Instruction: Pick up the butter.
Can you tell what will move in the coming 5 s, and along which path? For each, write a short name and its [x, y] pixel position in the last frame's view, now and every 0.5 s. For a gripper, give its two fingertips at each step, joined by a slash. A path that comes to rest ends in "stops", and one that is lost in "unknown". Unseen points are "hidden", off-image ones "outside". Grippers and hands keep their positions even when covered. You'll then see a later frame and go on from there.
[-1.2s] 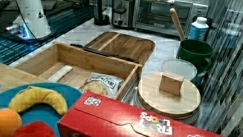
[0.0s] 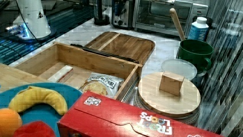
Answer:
black robot gripper: outside outside [69, 37]/[76, 38] [60, 43]/[75, 47] [45, 54]/[74, 61] [41, 61]/[69, 69] [39, 67]/[65, 75] [42, 71]/[65, 79] [49, 76]/[61, 81] [50, 75]/[63, 80] [51, 74]/[65, 78]

